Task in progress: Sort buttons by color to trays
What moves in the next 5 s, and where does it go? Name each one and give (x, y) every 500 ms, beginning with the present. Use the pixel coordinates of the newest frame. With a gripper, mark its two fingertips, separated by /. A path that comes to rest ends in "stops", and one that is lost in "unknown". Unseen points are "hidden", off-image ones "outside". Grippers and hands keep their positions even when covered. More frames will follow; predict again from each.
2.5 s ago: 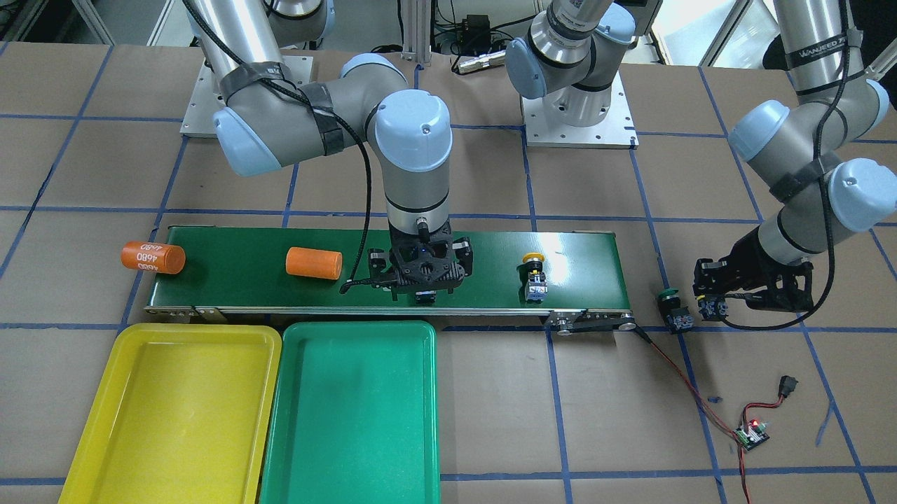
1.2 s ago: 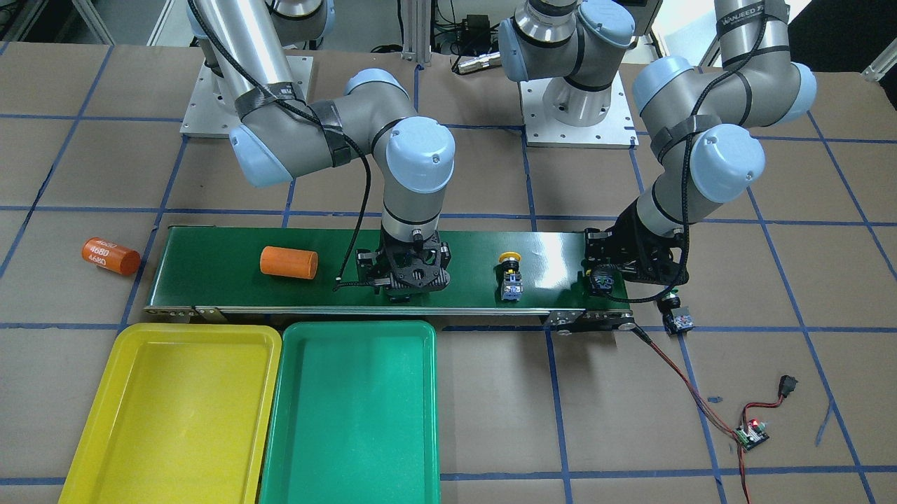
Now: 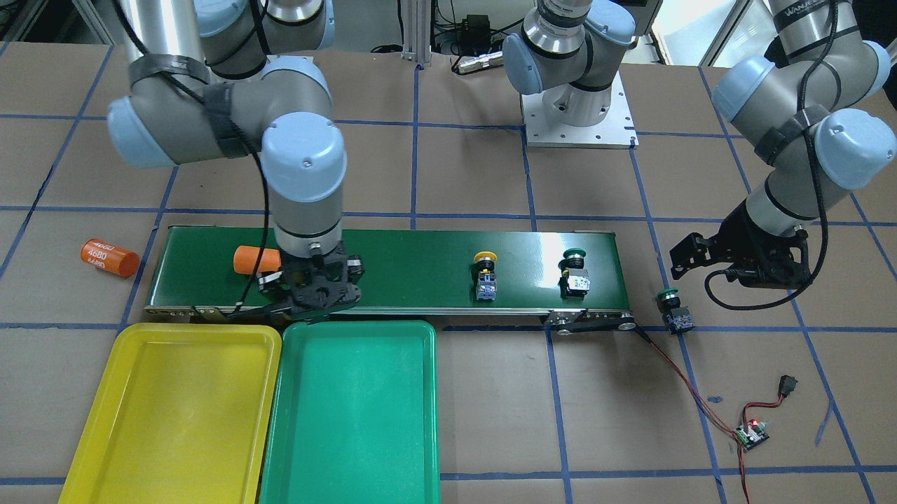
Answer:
yellow push button: (485, 277) (475, 277) (465, 277) (454, 276) (444, 276) (434, 276) (424, 276) (416, 276) (408, 276) (391, 280) (363, 291)
green push button: (575, 273) (565, 273) (556, 273) (546, 273) (534, 273) (524, 273) (514, 273) (504, 273) (494, 273) (485, 273) (475, 272)
green push button: (676, 311) (676, 311) (676, 310) (683, 305) (680, 285) (652, 270) (610, 264) (596, 266) (585, 269) (574, 270) (564, 270)
plain orange cylinder: (262, 262) (252, 262) (242, 262) (230, 262) (220, 261) (209, 260) (197, 260) (187, 260) (178, 260) (165, 262) (148, 267)
robot's left gripper: (721, 277)/(672, 275) (713, 298)/(668, 298) (699, 314)/(658, 315) (685, 314)/(665, 315) (690, 292)/(670, 292) (639, 270)/(617, 268) (610, 265)/(589, 262) (617, 274)/(587, 271) (655, 262)/(602, 257) (668, 197)/(607, 190) (659, 170)/(595, 163)
robot's right gripper: (329, 304)/(304, 309) (228, 338)/(199, 348) (202, 350)/(164, 364) (222, 340)/(159, 364) (306, 304)/(243, 317) (388, 274)/(329, 279) (424, 259)/(370, 261) (428, 268)/(378, 269) (432, 286)/(383, 288) (412, 291)/(393, 292) (401, 295)/(381, 296)

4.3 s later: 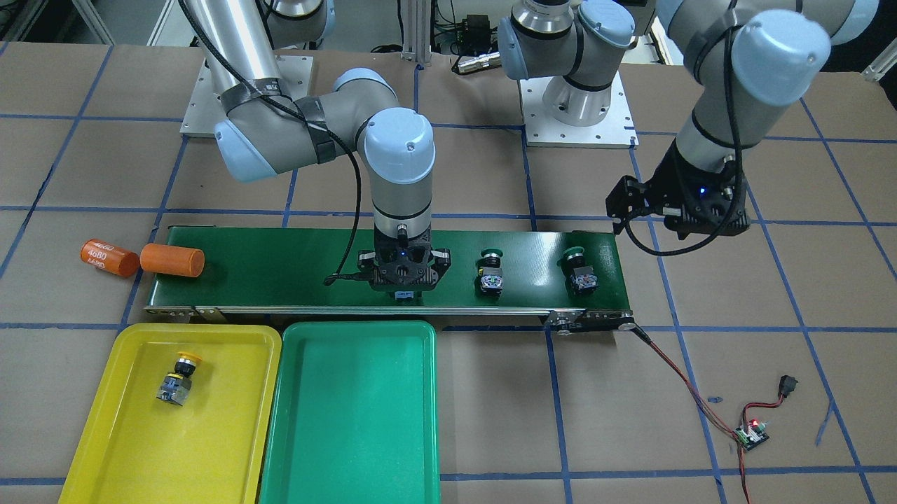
yellow push button: (404, 276) (376, 286) (348, 296) (301, 327) (251, 364) (216, 389) stops
green push button: (489, 273) (480, 272) (470, 272) (460, 272) (449, 272) (439, 272) (429, 272) (419, 272) (408, 272) (399, 272) (389, 277)
green push button: (579, 270) (569, 270) (558, 270) (548, 270) (538, 270) (528, 270) (518, 270) (508, 270) (498, 270) (488, 270) (479, 270)
orange cylinder with white print: (109, 256) (109, 256) (109, 256) hidden hidden hidden hidden (116, 230) stops
plain orange cylinder: (172, 260) (156, 265) (139, 269) hidden hidden hidden hidden (165, 245) stops
robot's left gripper: (673, 234)/(615, 229) (659, 175)/(596, 168) (660, 166)/(596, 160) (662, 163)/(597, 161) (666, 153)/(600, 151) (667, 149)/(601, 147) (669, 146)/(602, 144) (669, 146)/(602, 144) (670, 140)/(603, 139) stops
robot's right gripper: (421, 291)/(389, 292) (410, 291)/(391, 292) (369, 308)/(349, 310) (278, 338)/(256, 342) (223, 366)/(200, 372) (238, 384)/(193, 399) (288, 349)/(227, 365) (360, 279)/(304, 286) (399, 252)/(347, 254) (408, 264)/(359, 266) (409, 279)/(363, 281)

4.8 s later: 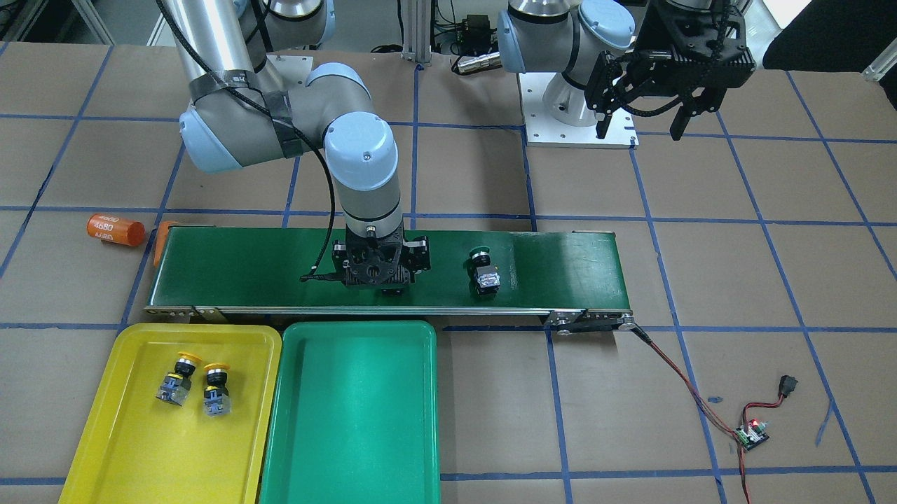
green push button: (392, 272) (382, 285) (371, 299) (361, 313) (362, 345) (364, 375) stops
green push button: (482, 270) (473, 270) (465, 270) (456, 270) (446, 270) (437, 270) (428, 270) (420, 270) (412, 270) (403, 270) (392, 270)
robot's left gripper: (669, 138)/(602, 136) (670, 136)/(602, 135) (669, 137)/(602, 135) (670, 137)/(603, 135) (669, 138)/(602, 136) (667, 140)/(600, 138) (668, 140)/(602, 139) (663, 136)/(597, 134) (653, 155)/(591, 153) (651, 160)/(590, 158) (651, 172)/(590, 170)
robot's right gripper: (410, 277)/(362, 279) (396, 279)/(374, 280) (387, 286)/(364, 288) (375, 315)/(350, 318) (370, 360)/(344, 363) (381, 356)/(334, 362) (398, 309)/(340, 316) (417, 263)/(363, 267) (417, 269)/(366, 273) stops

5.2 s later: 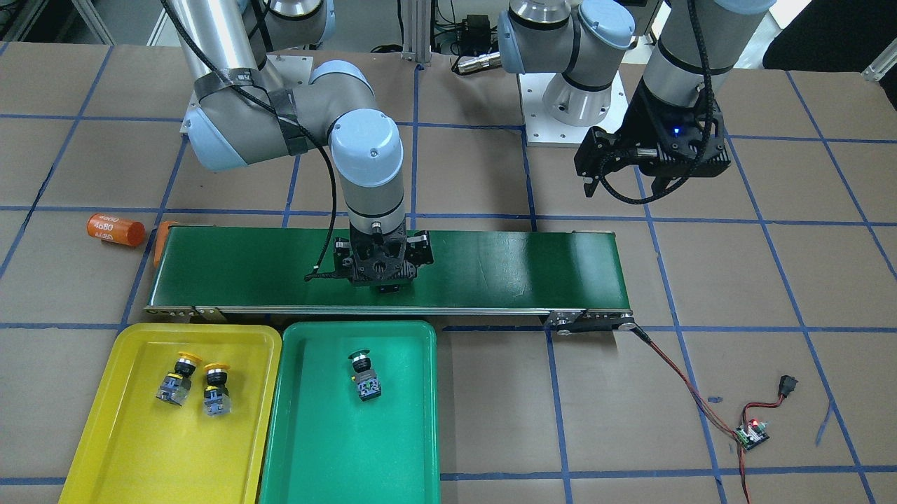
green push button: (387, 270) hidden hidden hidden hidden hidden hidden hidden hidden (360, 426) (360, 426)
robot's right gripper: (411, 273)/(360, 277) (390, 281)/(354, 284) (384, 285)/(360, 287) (391, 304)/(366, 307) (395, 346)/(367, 349) (382, 391)/(355, 395) (373, 414)/(346, 418) (377, 421)/(339, 426) (387, 413)/(323, 422) (373, 374)/(303, 384) (317, 282)/(240, 289)

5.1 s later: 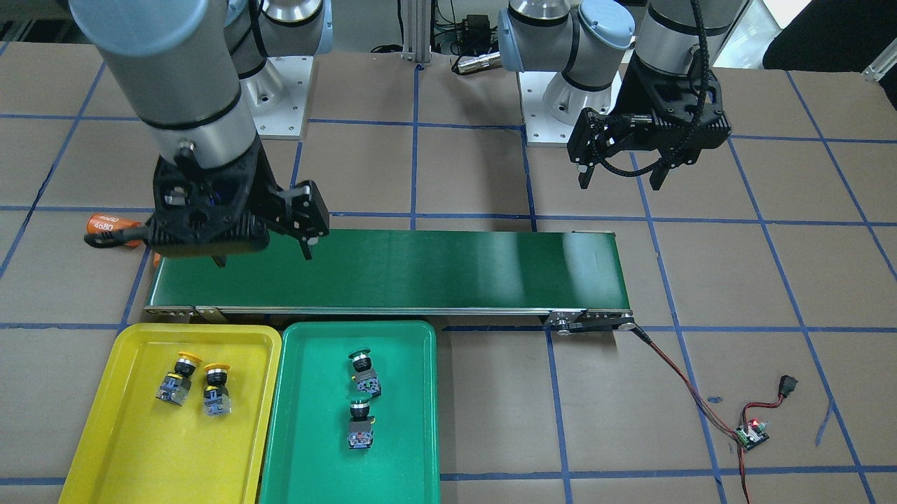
robot's right gripper: (308, 258)/(229, 264) (284, 172)/(201, 175) (284, 143)/(203, 145) (290, 124)/(215, 126) (288, 126)/(212, 130) (290, 128)/(213, 134) (291, 138)/(214, 144) (290, 143)/(213, 149) (289, 146)/(212, 152) (290, 151)/(212, 157) (290, 158)/(212, 164)

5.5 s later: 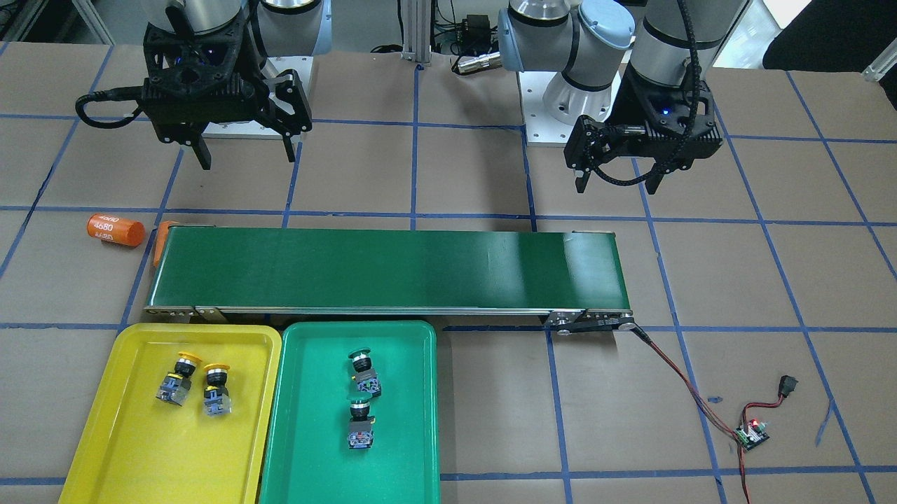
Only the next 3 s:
robot's left gripper: (644, 191)/(580, 190) (634, 189)/(570, 187) (637, 186)/(574, 183) (631, 190)/(570, 188) (622, 186)/(561, 182) (627, 185)/(565, 181) (642, 191)/(578, 188)

